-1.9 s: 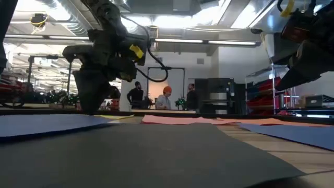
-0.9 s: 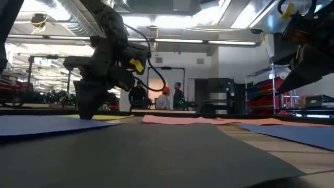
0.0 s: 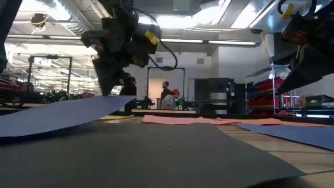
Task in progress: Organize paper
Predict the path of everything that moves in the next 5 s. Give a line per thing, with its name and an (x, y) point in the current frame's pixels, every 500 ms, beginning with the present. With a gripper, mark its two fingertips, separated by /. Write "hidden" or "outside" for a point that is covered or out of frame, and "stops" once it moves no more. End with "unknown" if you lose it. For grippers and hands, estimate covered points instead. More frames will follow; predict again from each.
blue paper sheet: (52, 114) (60, 124) stops
left gripper: (104, 96)/(107, 95) (151, 79)/(153, 78) (132, 105)/(136, 102) (119, 110)/(123, 108) (107, 110)/(112, 109) (102, 109)/(109, 109) (101, 109)/(112, 110) (100, 115)/(110, 115) (103, 118)/(110, 118) (104, 117)/(111, 116) (106, 114)/(112, 114)

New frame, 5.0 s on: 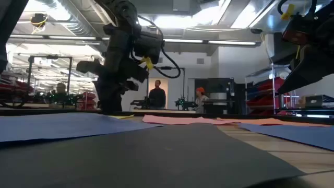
left gripper: (106, 114)/(112, 114) (101, 115)/(108, 115) (99, 118)/(106, 119) (101, 116)/(103, 116) (100, 111)/(103, 110) (99, 111)/(101, 110) (103, 112)/(105, 110) (154, 100)/(152, 101) (178, 87)/(175, 86) (154, 91)/(144, 88) (122, 99)/(102, 94)

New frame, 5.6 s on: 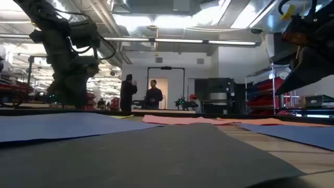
blue paper sheet: (58, 125) (60, 125) (61, 125) (65, 123) (75, 118) (81, 128) stops
black paper sheet: (140, 154) (140, 154) (140, 154) (140, 154) (140, 154) (140, 154) (140, 154) (140, 154) (135, 153) (130, 153) (128, 153)
left gripper: (82, 109)/(51, 101) (85, 110)/(52, 103) (87, 112)/(52, 104) (95, 107)/(58, 102) (120, 77)/(85, 81) (132, 55)/(97, 68) (117, 81)/(97, 87) (102, 108)/(97, 107) (99, 117)/(97, 115) (100, 122)/(97, 121) (100, 123)/(98, 122)
right gripper: (275, 93)/(277, 95) (275, 93)/(277, 95) (275, 93)/(277, 95) (273, 90)/(276, 92) (259, 70)/(264, 73) (227, 50)/(228, 59) (215, 78)/(220, 86) (203, 105)/(212, 114) (197, 112)/(207, 122) (192, 114)/(202, 126) (188, 107)/(197, 120)

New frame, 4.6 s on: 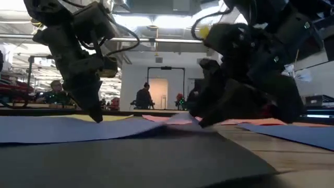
blue paper sheet: (81, 128) (79, 127) (79, 127) (79, 127) (79, 127) (79, 127) (79, 127) (82, 128) (88, 129) (88, 128) (90, 126)
black paper sheet: (128, 153) (128, 153) (126, 153) (125, 153) (128, 153) (130, 153) (128, 153) (130, 154) (137, 155) (138, 153) (143, 148)
left gripper: (100, 123)/(98, 122) (100, 123)/(98, 122) (100, 122)/(98, 121) (100, 122)/(98, 121) (100, 122)/(98, 121) (100, 122)/(98, 121) (100, 122)/(98, 121) (101, 122)/(98, 121) (102, 121)/(100, 120) (118, 112)/(115, 111) (122, 125)/(120, 124)
right gripper: (191, 114)/(201, 126) (187, 105)/(196, 118) (191, 113)/(200, 126) (192, 118)/(202, 132) (194, 118)/(204, 133) (193, 118)/(204, 133) (190, 117)/(201, 132) (188, 114)/(200, 130) (189, 110)/(204, 127) (195, 115)/(210, 132) (200, 119)/(218, 135)

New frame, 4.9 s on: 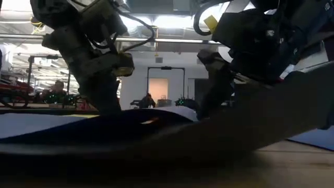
blue paper sheet: (90, 126) (91, 128) (91, 129) (91, 129) (91, 128) (92, 128) (92, 128) (97, 116) (107, 86) (219, 86) (263, 100)
black paper sheet: (144, 146) (140, 154) (141, 155) (141, 155) (141, 155) (141, 155) (141, 155) (141, 155) (141, 155) (141, 155) (148, 154)
left gripper: (122, 125)/(120, 124) (123, 126)/(120, 125) (124, 125)/(121, 124) (124, 125)/(122, 124) (124, 125)/(122, 124) (124, 125)/(122, 124) (124, 125)/(122, 124) (121, 120)/(107, 115) (133, 86)/(99, 83) (136, 84)/(100, 81) (136, 85)/(100, 82)
right gripper: (199, 118)/(217, 134) (204, 121)/(222, 136) (207, 121)/(227, 136) (203, 118)/(220, 134) (196, 108)/(210, 126) (196, 105)/(206, 121) (198, 102)/(203, 117) (202, 106)/(200, 114) (228, 73)/(226, 79) (329, 55)/(331, 62) outside

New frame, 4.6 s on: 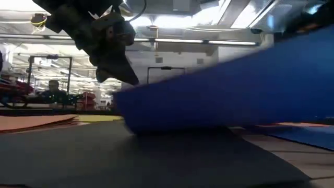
blue paper sheet: (243, 90) (265, 101) (288, 112) (289, 129) (284, 138) stops
black paper sheet: (141, 155) (149, 154) (157, 153) (159, 153) (159, 153) (161, 154) (160, 155) (148, 156) stops
left gripper: (137, 85)/(100, 82) (136, 85)/(100, 82) (135, 85)/(99, 82) (135, 87)/(98, 84) (137, 97)/(101, 91) (135, 116)/(116, 112) (125, 128)/(122, 126) (114, 128)/(111, 127) (137, 108)/(133, 108) (158, 109)/(153, 109) (172, 122)/(168, 121)
right gripper: outside outside outside outside (265, 74)/(269, 75) (255, 103)/(259, 105) (246, 131)/(250, 132) (248, 130)/(251, 131) (269, 109)/(273, 110) outside outside

